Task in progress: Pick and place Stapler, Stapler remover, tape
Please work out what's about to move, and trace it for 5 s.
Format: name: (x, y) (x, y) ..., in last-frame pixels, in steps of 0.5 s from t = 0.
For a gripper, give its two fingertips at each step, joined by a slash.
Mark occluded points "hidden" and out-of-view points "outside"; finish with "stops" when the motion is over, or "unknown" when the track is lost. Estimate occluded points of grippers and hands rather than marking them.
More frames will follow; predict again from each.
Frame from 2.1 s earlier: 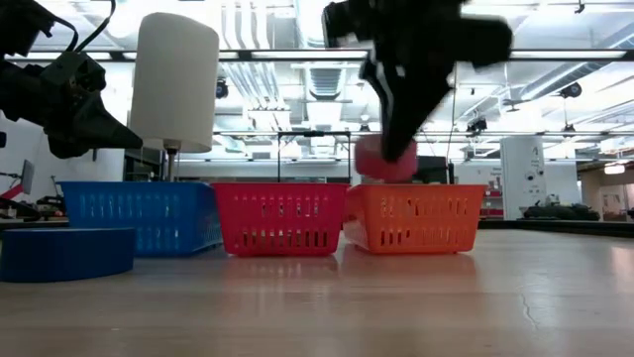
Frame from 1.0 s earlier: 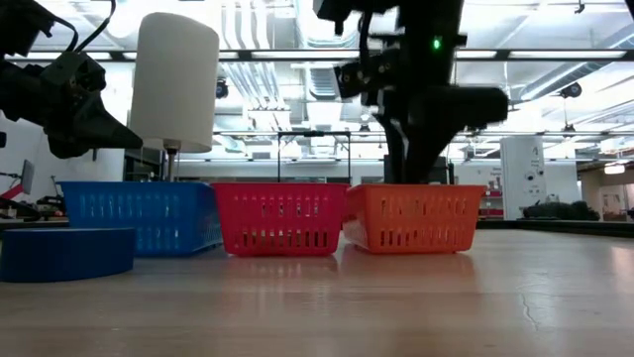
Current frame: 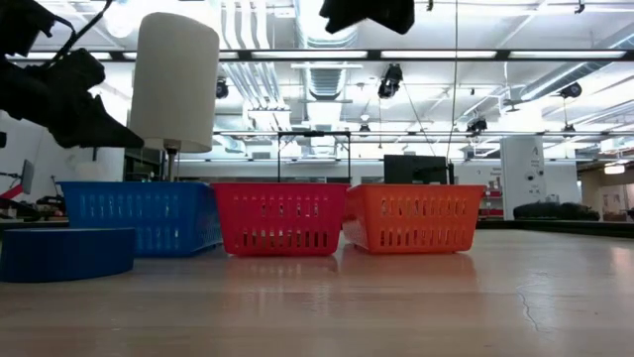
blue tape roll: (66, 255) (66, 255) (66, 255) (66, 255) (66, 255) (62, 251) (57, 246) (52, 241) (160, 106) (243, 6) hidden
robot's left gripper: (139, 147)/(139, 146) (149, 123)/(150, 121) (152, 62)/(152, 60) outside outside outside/(25, 175) (1, 271)/(58, 236) (27, 253)/(34, 248) (168, 87)/(173, 78) (230, 10)/(234, 3) outside
robot's right gripper: (324, 19)/(329, 30) (328, 18)/(328, 20) (332, 35)/(332, 35) (357, 52)/(357, 52) (356, 53)/(356, 53) (357, 51)/(357, 51) (359, 49)/(359, 49) (357, 47)/(357, 47) outside outside outside

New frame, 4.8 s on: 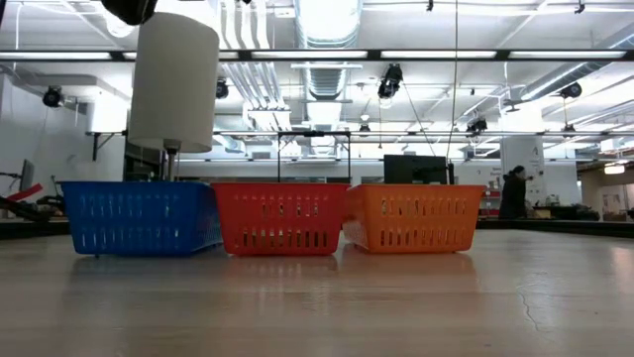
blue tape roll: hidden hidden hidden (369, 31) (395, 91) (410, 164) hidden hidden hidden hidden hidden
robot's right gripper: outside outside outside outside (397, 55)/(389, 65) (415, 146)/(404, 148) (408, 166)/(394, 166) (414, 180)/(397, 178) (397, 129)/(385, 131) (334, 44)/(332, 54) (317, 26)/(317, 37)

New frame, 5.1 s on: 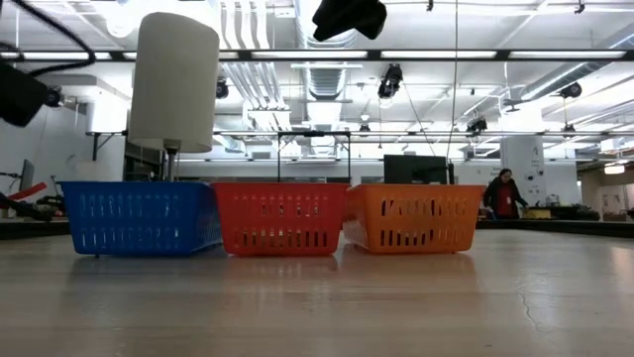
green tape roll: hidden hidden (8, 69) (102, 35) (176, 8) (192, 2) (209, 12) (289, 65) (369, 118) (414, 152) (405, 148)
robot's left gripper: outside outside outside (128, 43)/(131, 36) (178, 27)/(182, 20) (193, 18)/(196, 11) (196, 14)/(201, 1) (196, 10)/outside stops
robot's right gripper: (317, 24)/(317, 36) (312, 22)/(314, 31) outside outside outside/(236, 3) outside/(221, 15) outside/(215, 1) (314, 49)/(320, 67) (418, 116)/(410, 126) (432, 145)/(421, 152) (424, 146)/(414, 151)

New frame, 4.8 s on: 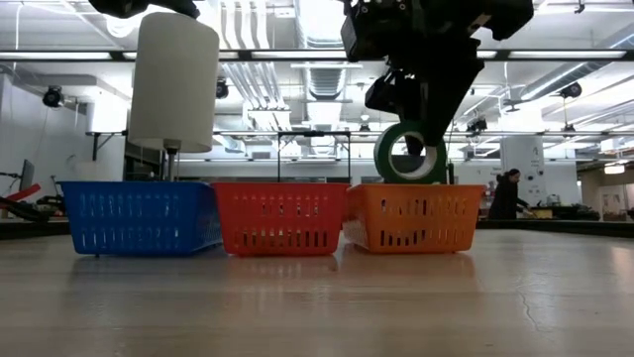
green tape roll: (410, 156) (397, 137) (402, 156) hidden hidden hidden hidden hidden hidden hidden hidden
robot's left gripper: (197, 10)/outside (196, 12)/outside (196, 13)/outside (196, 13)/outside (195, 31)/(204, 8) (164, 109)/(175, 98) (134, 162)/(146, 158) (148, 155)/(162, 148) (161, 168)/(176, 163) (158, 181)/(173, 175) (167, 179)/(182, 174)
robot's right gripper: (430, 147)/(417, 154) (415, 126)/(404, 134) (422, 146)/(408, 153) (433, 156)/(413, 165) (395, 101)/(388, 117) (357, 81)/(360, 97) (347, 49)/(347, 49) outside outside (496, 5)/(496, 5) (521, 46)/(521, 46)

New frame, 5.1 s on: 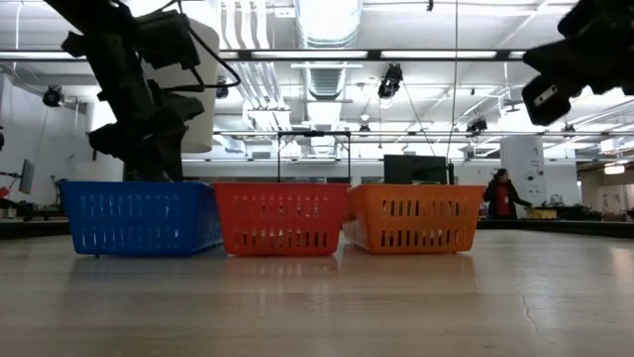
teal stapler: hidden hidden hidden hidden hidden hidden (176, 138) (168, 132) (161, 169) (190, 133) hidden
robot's left gripper: (168, 182)/(183, 176) (163, 198)/(180, 195) (164, 215)/(182, 213) (155, 213)/(171, 214) (150, 232)/(160, 234) (159, 219)/(163, 219) (190, 147)/(194, 144) (167, 129)/(168, 122) (159, 170)/(160, 163) (185, 132)/(186, 98) (178, 154)/(184, 128)
robot's right gripper: (525, 56)/(525, 56) (531, 68)/(531, 68) stops

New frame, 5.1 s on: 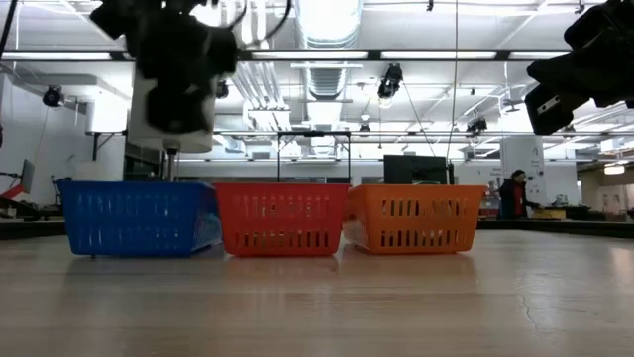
teal stapler: hidden hidden hidden hidden (261, 205) (219, 164) (162, 156) hidden hidden hidden hidden
blue plastic basket: (140, 218) (140, 218) (140, 218) (131, 218) (126, 218) (126, 218) (122, 218) (117, 218) stops
red plastic basket: (280, 218) (280, 218) (280, 218) (270, 214) (263, 218) stops
robot's left gripper: (210, 128)/(213, 98) (257, 160)/(241, 143) (269, 193)/(253, 188) (261, 213)/(255, 212) (270, 192)/(270, 192) (229, 138)/(229, 138) (151, 173)/(151, 173) (161, 179)/(155, 170) (184, 176)/(180, 166) (165, 198)/(162, 192) (183, 130)/(180, 125)

